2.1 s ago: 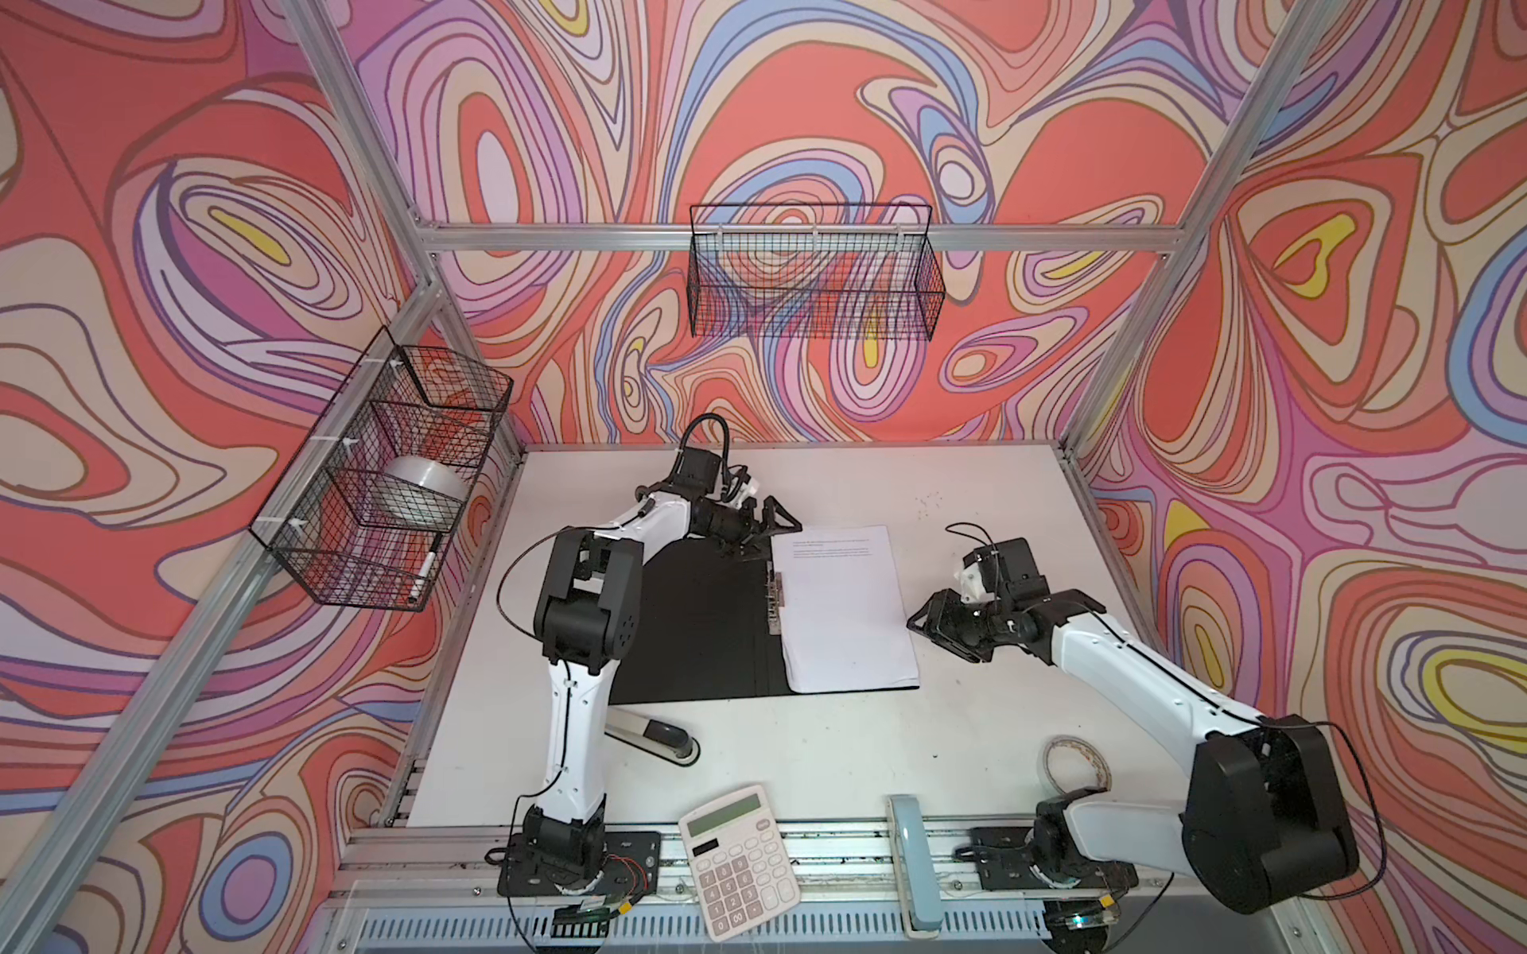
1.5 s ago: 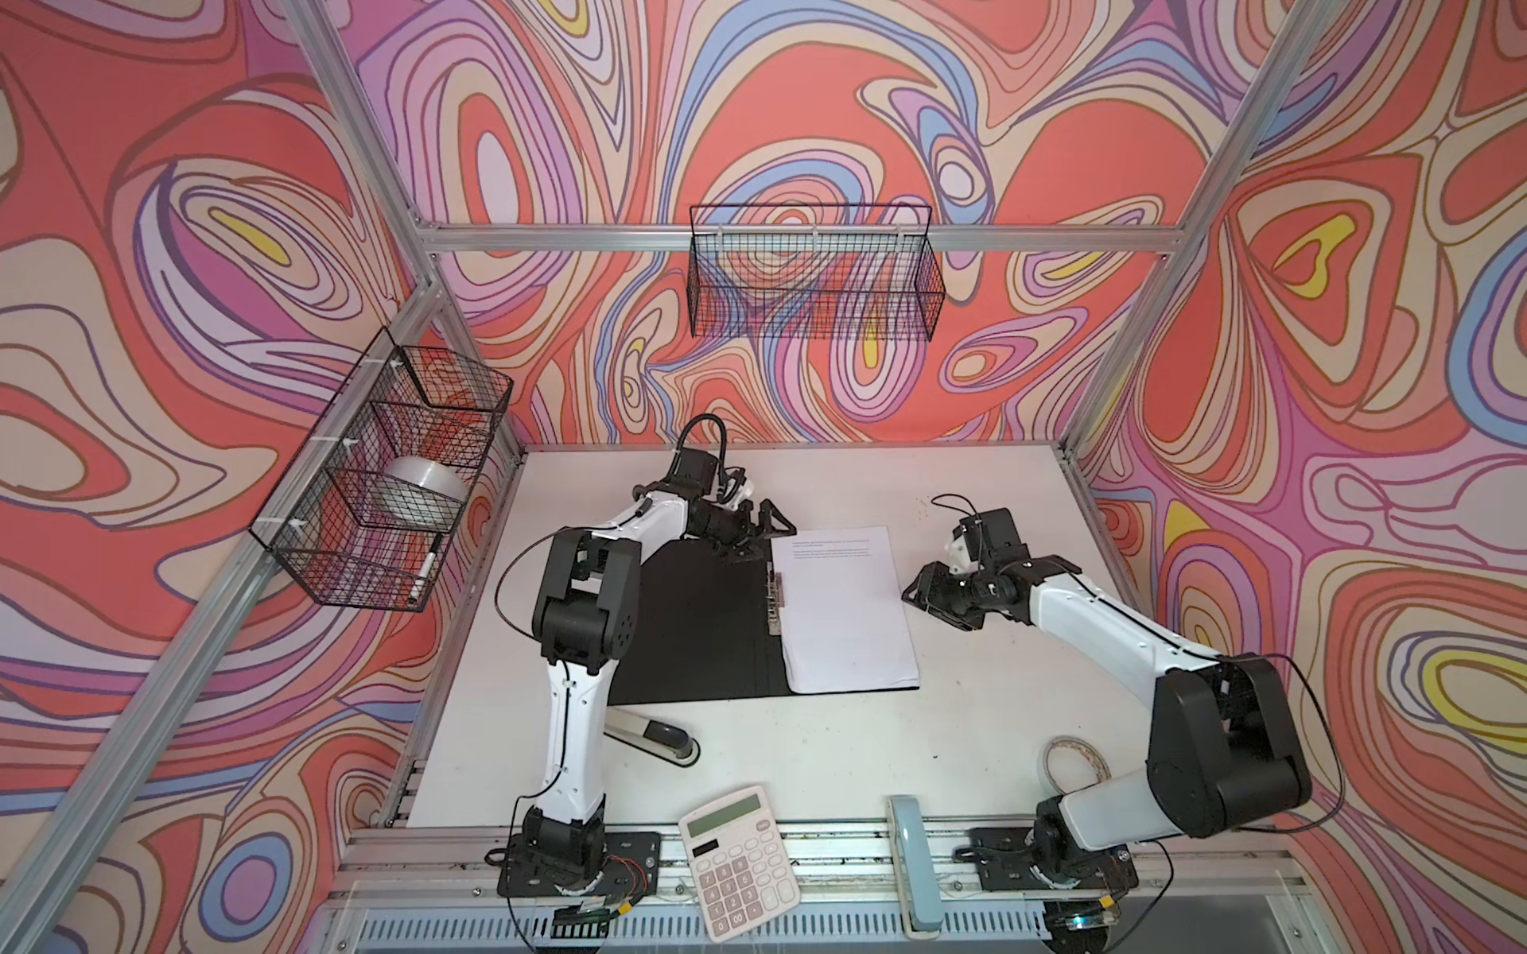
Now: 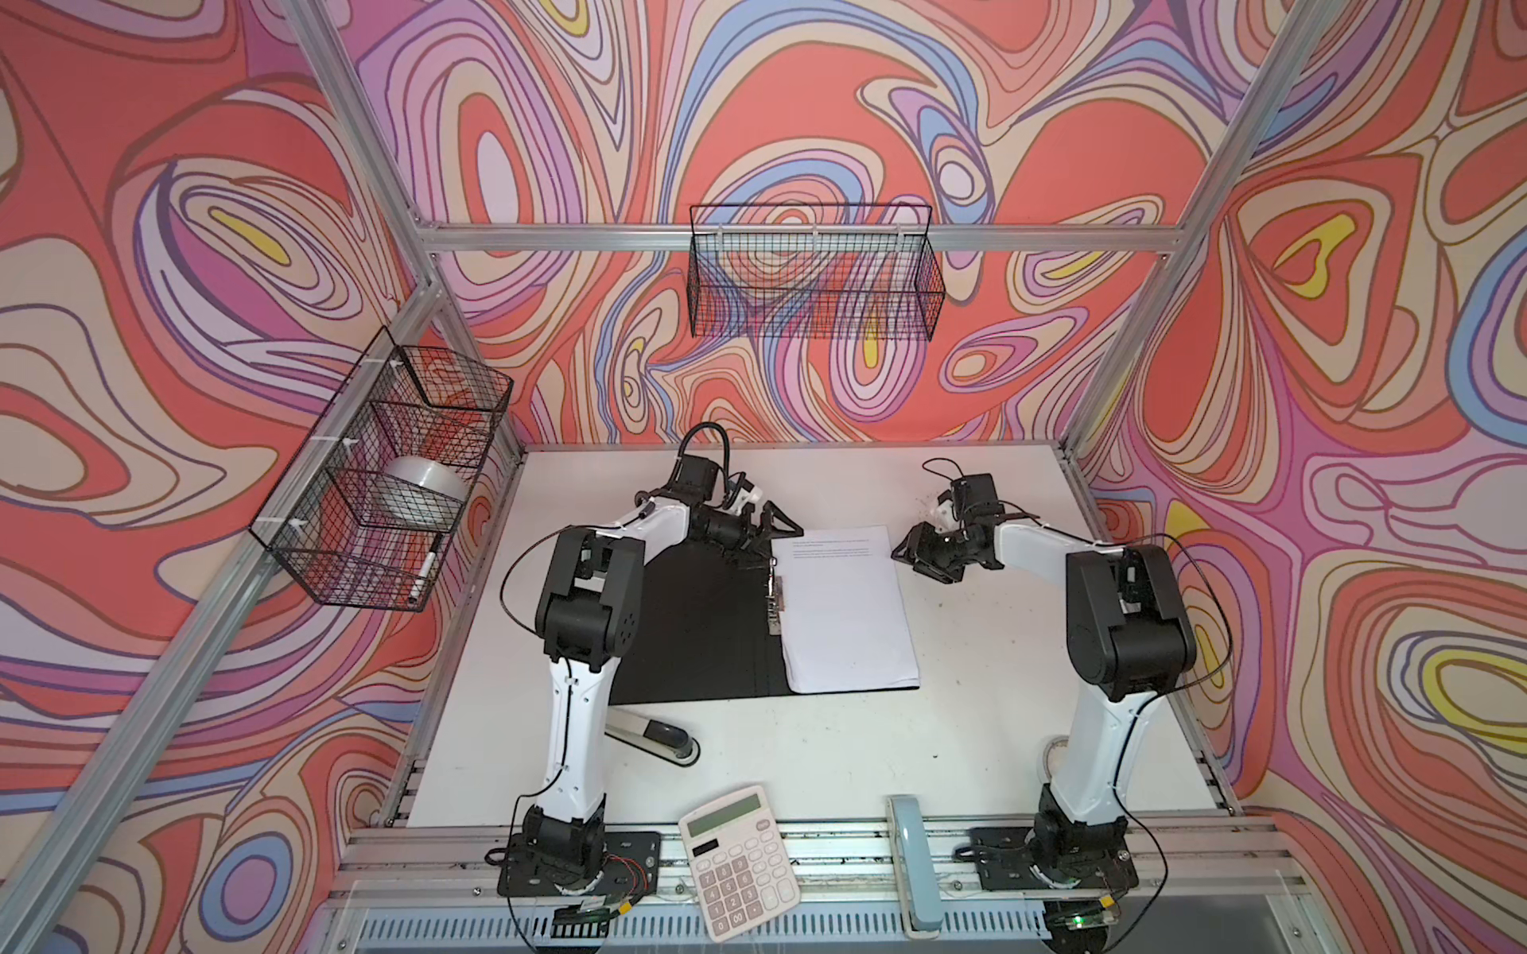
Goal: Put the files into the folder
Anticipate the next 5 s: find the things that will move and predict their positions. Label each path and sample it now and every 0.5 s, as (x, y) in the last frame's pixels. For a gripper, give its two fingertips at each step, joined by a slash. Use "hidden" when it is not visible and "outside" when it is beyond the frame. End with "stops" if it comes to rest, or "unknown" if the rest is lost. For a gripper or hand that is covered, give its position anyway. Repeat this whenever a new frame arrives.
robot's left gripper: (777, 561)/(801, 534) (785, 565)/(808, 539) (740, 552)/(775, 536) (674, 591)/(722, 587) (660, 611)/(706, 611) (657, 609)/(700, 612) (659, 609)/(698, 612) (661, 613)/(697, 617) (665, 613)/(700, 617) (673, 619)/(707, 620) (676, 620)/(709, 621)
robot's right gripper: (893, 555)/(913, 567) (891, 548)/(910, 560) (904, 548)/(924, 558) (853, 557)/(877, 557) (786, 561)/(809, 558) (765, 583)/(784, 580) (759, 590)/(771, 588) (760, 590)/(768, 588) (793, 622)/(798, 622) (771, 649)/(773, 650) (780, 650)/(781, 650)

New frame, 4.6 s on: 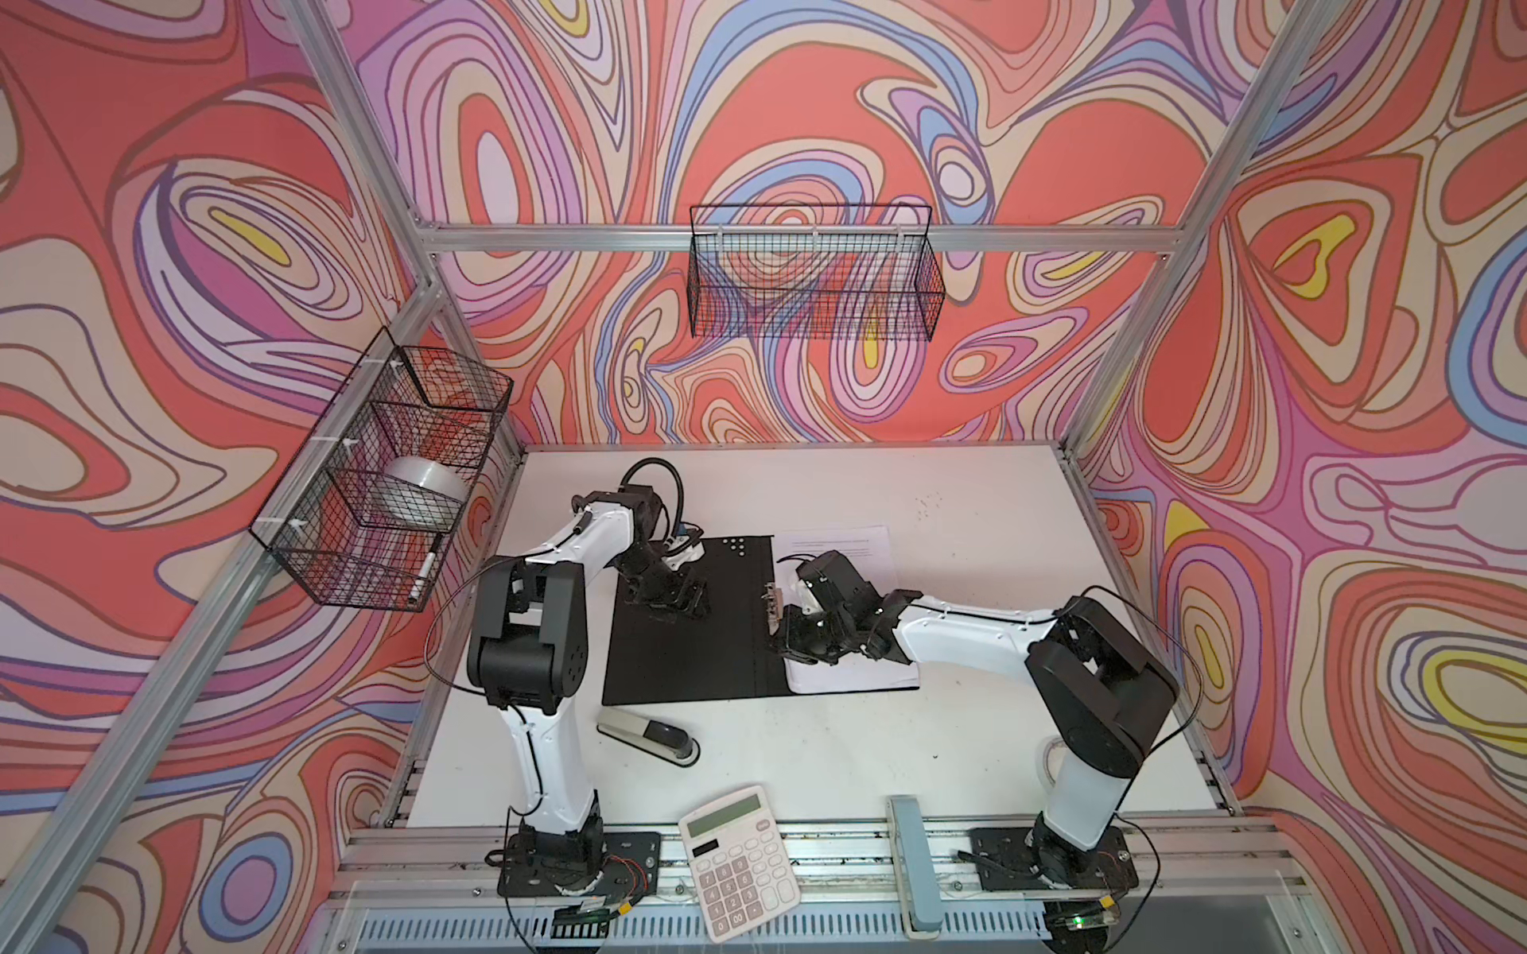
robot's left gripper: (675, 619)/(708, 620) (676, 620)/(710, 621) (676, 621)/(710, 621) (676, 621)/(710, 621) (677, 621)/(710, 621) (688, 620)/(720, 617) (710, 617)/(737, 611) (731, 643)/(756, 637) stops
robot's right gripper: (766, 646)/(768, 647) (780, 646)/(781, 647) (783, 649)/(784, 649) (783, 658)/(784, 659) (778, 662)/(779, 663) (773, 660)/(777, 664) (867, 553)/(878, 563) (913, 622)/(925, 633) (908, 638)/(920, 650) stops

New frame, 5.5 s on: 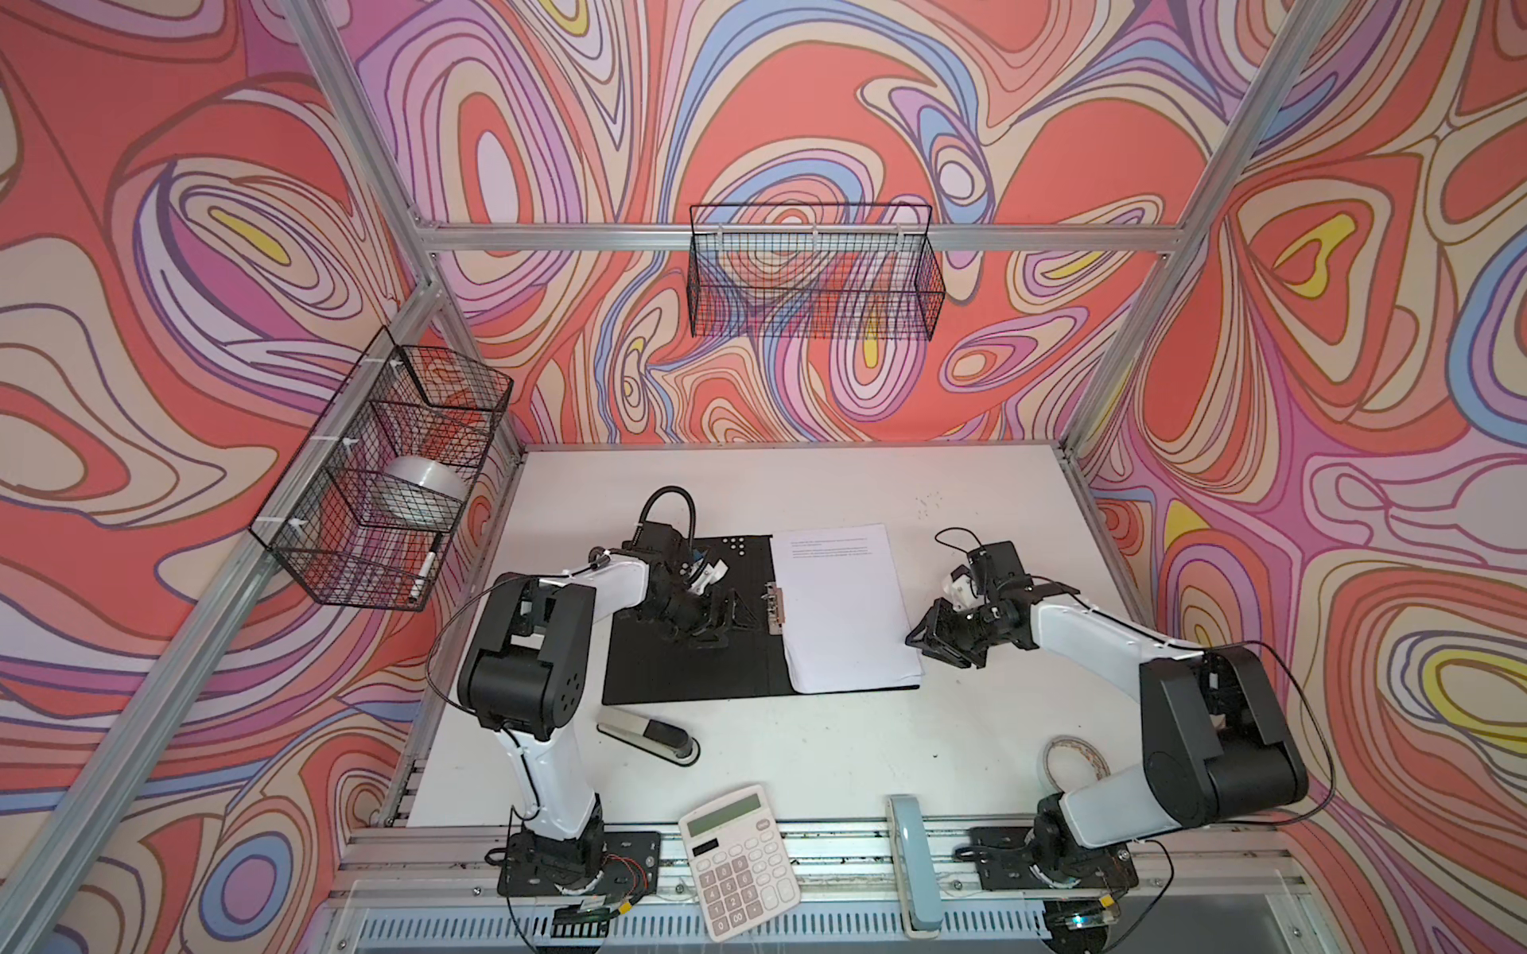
robot's left gripper: (726, 643)/(756, 628) (719, 640)/(750, 624) (722, 639)/(751, 620) (731, 637)/(757, 615) (705, 636)/(737, 618) (675, 610)/(709, 594) (634, 592)/(671, 575) (619, 600)/(658, 584) (613, 595)/(652, 578) (617, 588)/(654, 571) (621, 581)/(657, 565)
robot's right gripper: (907, 640)/(922, 650) (910, 638)/(927, 649) (904, 650)/(921, 661) (901, 655)/(917, 667) (910, 608)/(931, 620) (895, 553)/(914, 564) (886, 538)/(904, 547) (881, 531)/(899, 540) (876, 528)/(893, 536) (879, 526)/(898, 533) (848, 477)/(867, 480)

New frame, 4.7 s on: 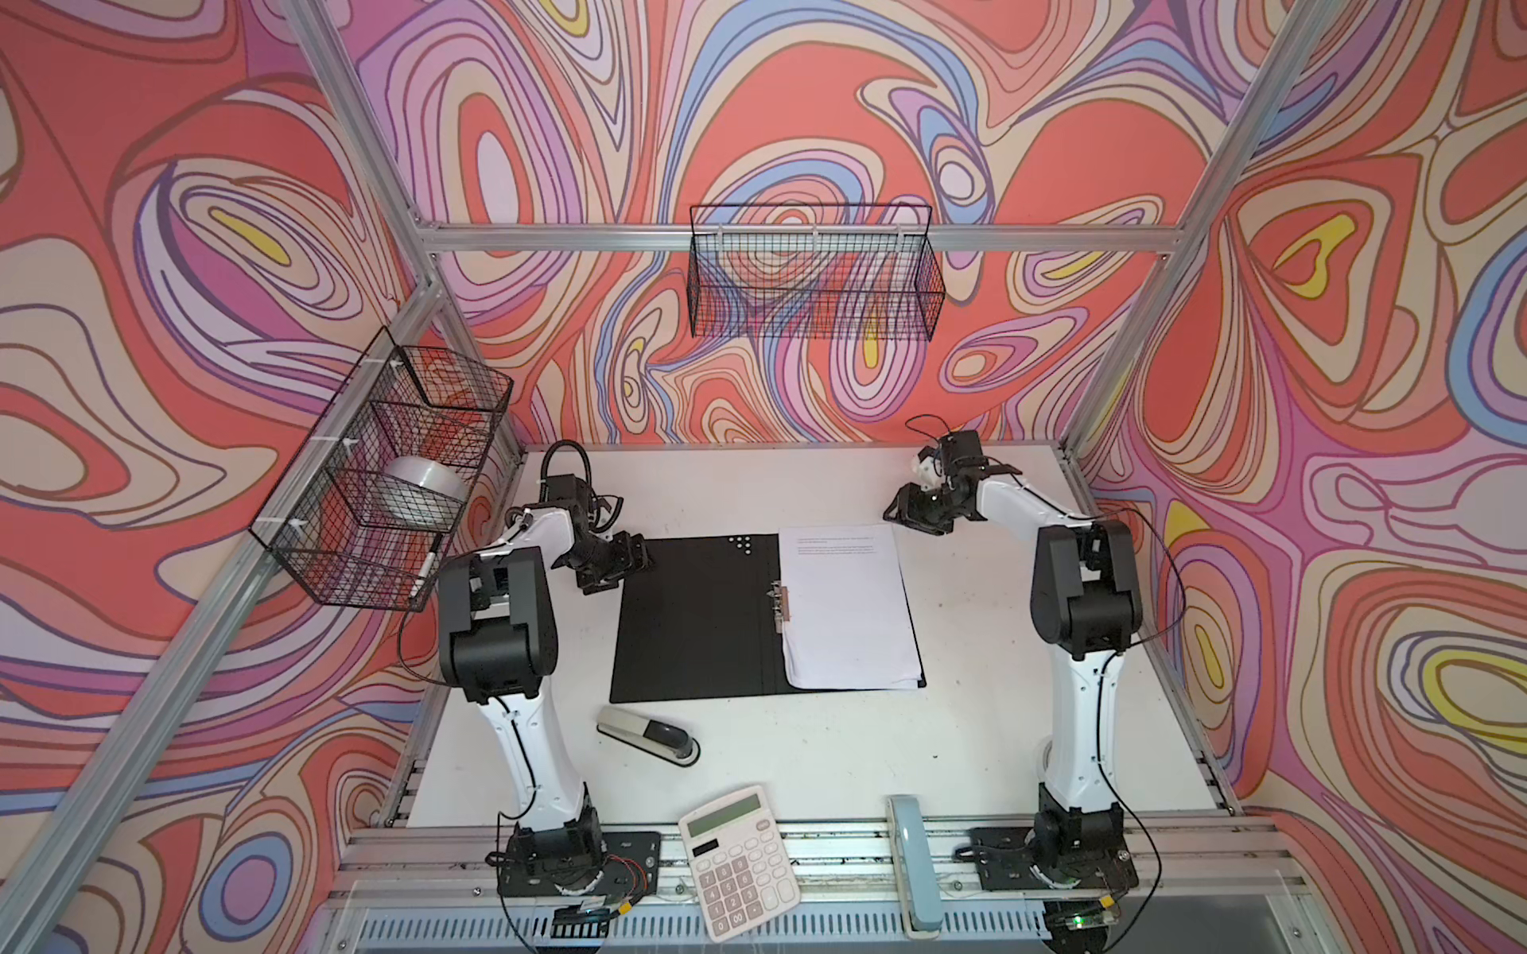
robot's left gripper: (618, 583)/(655, 568) (621, 581)/(657, 566) (624, 581)/(659, 565) (626, 581)/(661, 563) (626, 581)/(661, 563) (627, 581)/(661, 563) (627, 580)/(661, 563) (627, 581)/(661, 562) (627, 580)/(661, 561) (702, 540)/(736, 532) (703, 577)/(738, 574)
robot's right gripper: (884, 515)/(903, 522) (827, 490)/(845, 493) (807, 505)/(824, 509) (801, 524)/(819, 526) (802, 525)/(820, 527) (799, 518)/(816, 519) (799, 525)/(816, 527) (800, 528)/(815, 530) (799, 521)/(815, 523) (831, 456)/(847, 459) (801, 560)/(820, 561)

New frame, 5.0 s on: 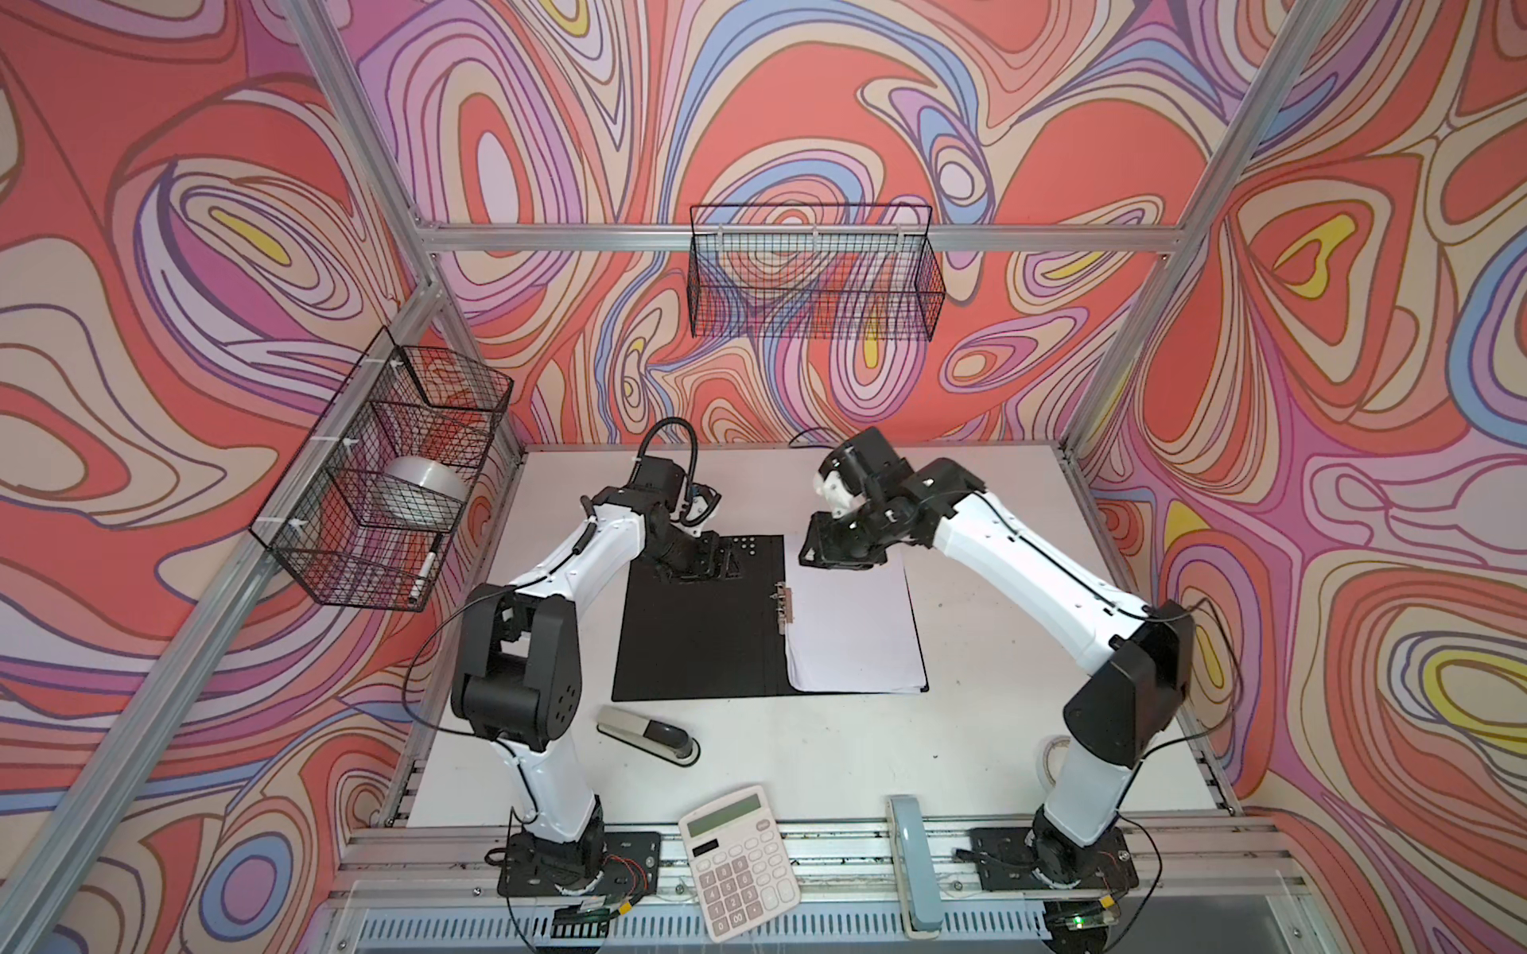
robot's left gripper: (703, 577)/(738, 574) (663, 611)/(695, 609) (667, 621)/(698, 619) (668, 623)/(699, 620) (666, 623)/(696, 620) (665, 624)/(694, 620) (663, 625)/(692, 620) stops
robot's right gripper: (801, 560)/(820, 561) (762, 595)/(776, 592) (767, 595)/(776, 593) (770, 596)/(777, 594) (778, 597)/(783, 595) (781, 604)/(784, 603) (784, 614)/(787, 613) (786, 622)/(788, 621) (787, 622)/(789, 621) (790, 621)/(792, 620) (806, 625)/(807, 624)

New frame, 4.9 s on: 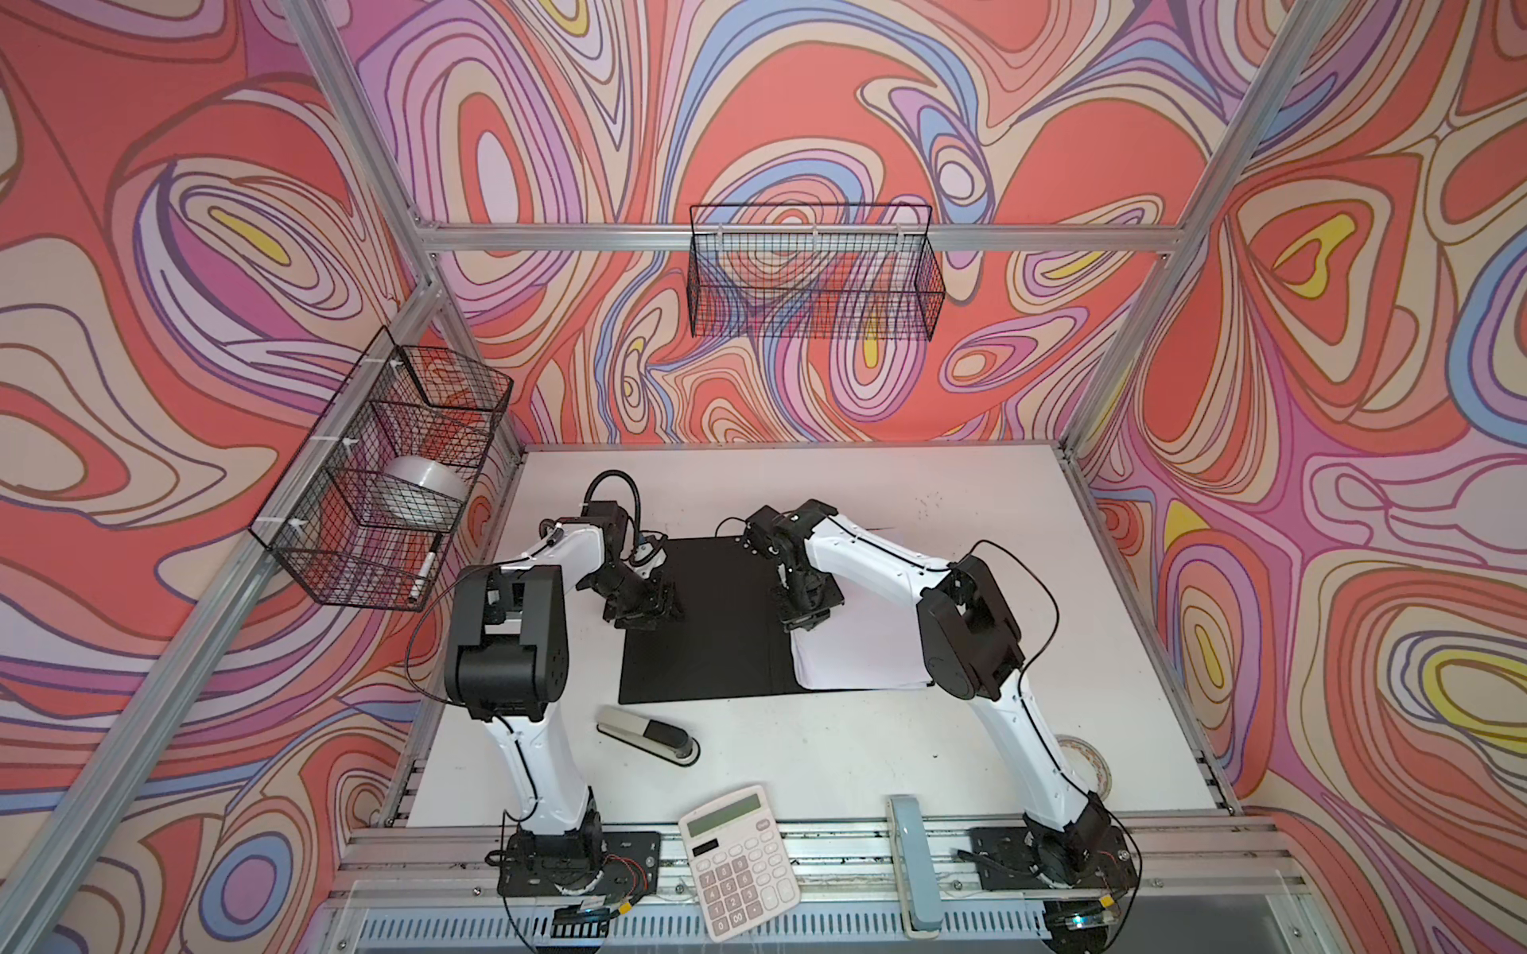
robot's left gripper: (654, 627)/(681, 621) (653, 624)/(681, 618) (678, 593)/(706, 584) (761, 573)/(785, 564) (778, 564)/(798, 552) (787, 562)/(804, 546) (795, 561)/(810, 544) (790, 580)/(806, 570) (674, 621)/(701, 618) stops
robot's right gripper: (808, 626)/(809, 626) (785, 565)/(791, 564) (803, 549)/(809, 549) (826, 535)/(831, 536) (829, 551)/(835, 552) (825, 550)/(831, 551) (823, 544)/(829, 545) (825, 547)/(835, 549) (770, 588)/(777, 587) (785, 594)/(790, 593) (770, 579)/(775, 578)

